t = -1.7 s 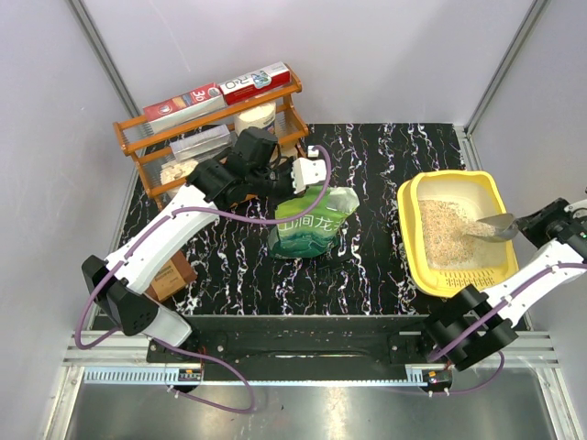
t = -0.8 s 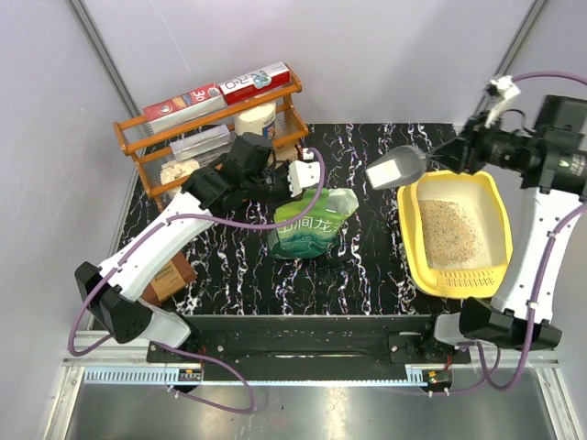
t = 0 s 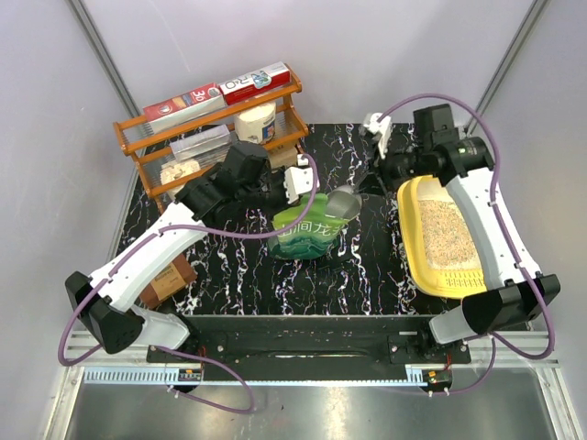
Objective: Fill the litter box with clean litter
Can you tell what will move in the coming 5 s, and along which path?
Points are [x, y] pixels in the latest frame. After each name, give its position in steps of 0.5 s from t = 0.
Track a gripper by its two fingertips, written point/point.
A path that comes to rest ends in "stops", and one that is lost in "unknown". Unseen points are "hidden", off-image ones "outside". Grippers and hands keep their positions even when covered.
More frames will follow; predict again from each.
clear plastic scoop: [347, 200] [340, 199] [333, 202] [329, 202] [339, 191] [347, 187] [352, 186] [357, 187] [360, 191] [374, 187] [406, 184]
robot's right gripper: [356, 190]/[358, 184] [340, 203]/[345, 200] [335, 194]/[341, 193] [328, 205]/[334, 205] [350, 178]/[352, 181] [367, 174]/[368, 177] [370, 176]/[372, 178] [380, 172]/[382, 175] [388, 180]/[388, 183] [398, 175]/[397, 179] [446, 176]/[445, 180]

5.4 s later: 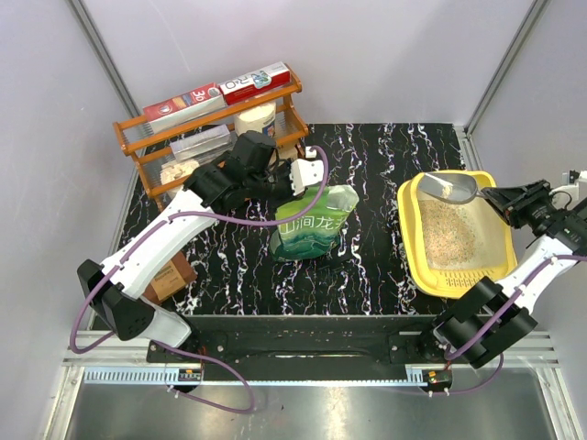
clear plastic scoop: [455, 189] [482, 209] [475, 203] [420, 167] [358, 182] [343, 200] [339, 200] [329, 207] [323, 204] [333, 195] [342, 186]
robot's right gripper: [485, 190]/[486, 194] [500, 207]/[505, 211] [500, 196]/[507, 197] [434, 156]/[439, 154] [374, 164]/[378, 161] [345, 191]/[348, 187] [339, 193]/[345, 191] [329, 203]/[335, 202] [323, 202]/[328, 203] [339, 180]/[341, 183] [359, 174]/[362, 176]

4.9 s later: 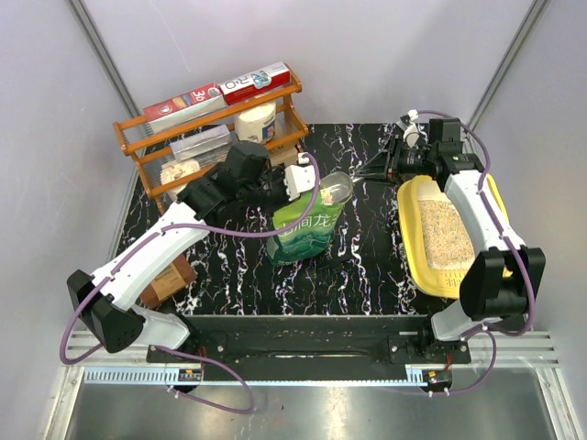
clear plastic scoop: [342, 186] [344, 188] [346, 190] [350, 190] [354, 190] [360, 188] [383, 180] [421, 178] [454, 192] [468, 213] [490, 232]
robot's right gripper: [357, 174]/[360, 177] [359, 178]/[362, 181] [365, 180]/[366, 184] [373, 179]/[373, 183] [381, 178]/[381, 182] [387, 178]/[386, 182] [411, 172]/[410, 176] [460, 174]/[458, 179] [486, 196]/[484, 201] [497, 213]/[498, 218] [513, 231]/[517, 237]

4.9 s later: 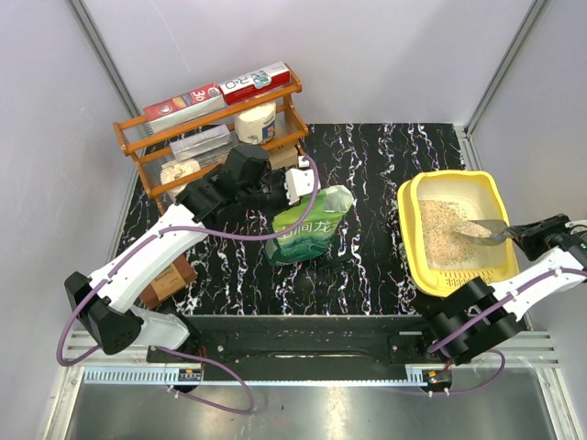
clear plastic scoop: [489, 232] [495, 236] [489, 211] [424, 184] [387, 238] [380, 247] [377, 233] [372, 236] stops
robot's left gripper: [301, 203]/[301, 203] [303, 204]/[303, 204] [304, 204]/[304, 204] [300, 204]/[300, 204] [297, 205]/[297, 205] [296, 205]/[296, 205] [293, 202]/[293, 202] [292, 201]/[292, 201] [285, 194]/[285, 194] [288, 201]/[288, 201] [288, 202]/[288, 202]
robot's right gripper: [512, 230]/[515, 236] [515, 229]/[521, 233] [503, 203]/[510, 206] [431, 176]/[437, 176] [399, 220]/[403, 218] [386, 213]/[402, 206] [354, 185]/[368, 181] [335, 198]/[343, 196] [336, 202]/[336, 202] [347, 214]/[361, 200] [342, 222]/[352, 208]

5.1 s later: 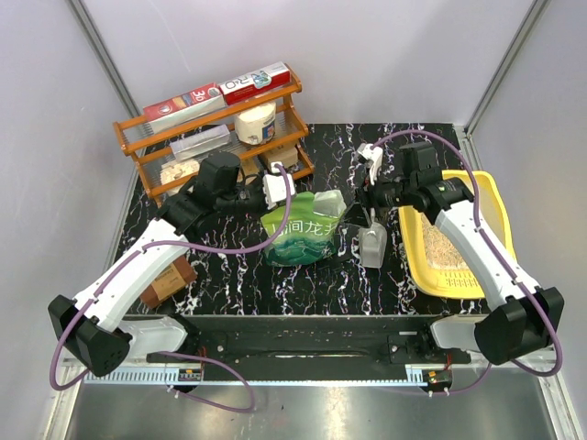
robot's left gripper: [288, 202]/[288, 202] [288, 201]/[288, 201] [287, 201]/[287, 201] [286, 200]/[286, 201] [277, 146]/[278, 147] [305, 175]/[305, 175] [318, 185]/[318, 185] [318, 193]/[318, 193] [316, 197]/[316, 197] [303, 182]/[303, 182] [319, 193]/[319, 193]
robot's right gripper: [341, 220]/[349, 207] [334, 217]/[339, 206] [325, 219]/[328, 208] [326, 213]/[326, 211] [326, 212]/[326, 212] [332, 209]/[333, 207] [331, 215]/[338, 204] [329, 217]/[336, 203] [323, 215]/[329, 201] [333, 214]/[338, 205] [324, 213]/[326, 209]

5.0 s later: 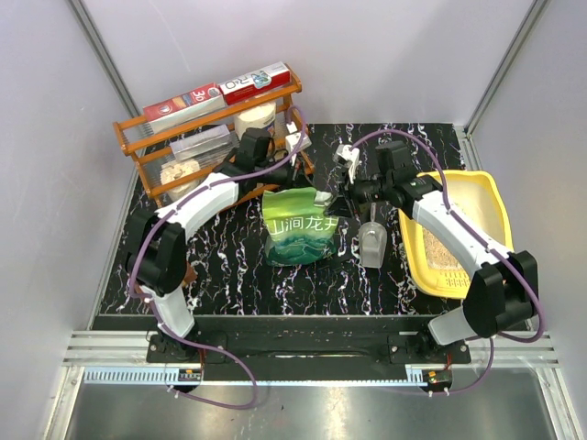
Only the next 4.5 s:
robot's left gripper: [319, 193]/[319, 193] [328, 201]/[328, 201] [329, 200]/[329, 200] [330, 202]/[330, 202] [328, 204]/[328, 204] [323, 195]/[323, 195] [319, 188]/[319, 188] [297, 181]/[297, 181] [257, 205]/[262, 213] [277, 205]/[282, 208]
robot's right gripper: [324, 212]/[325, 209] [326, 211]/[328, 207] [332, 214]/[338, 202] [327, 217]/[333, 203] [322, 215]/[325, 204] [319, 215]/[321, 207] stops

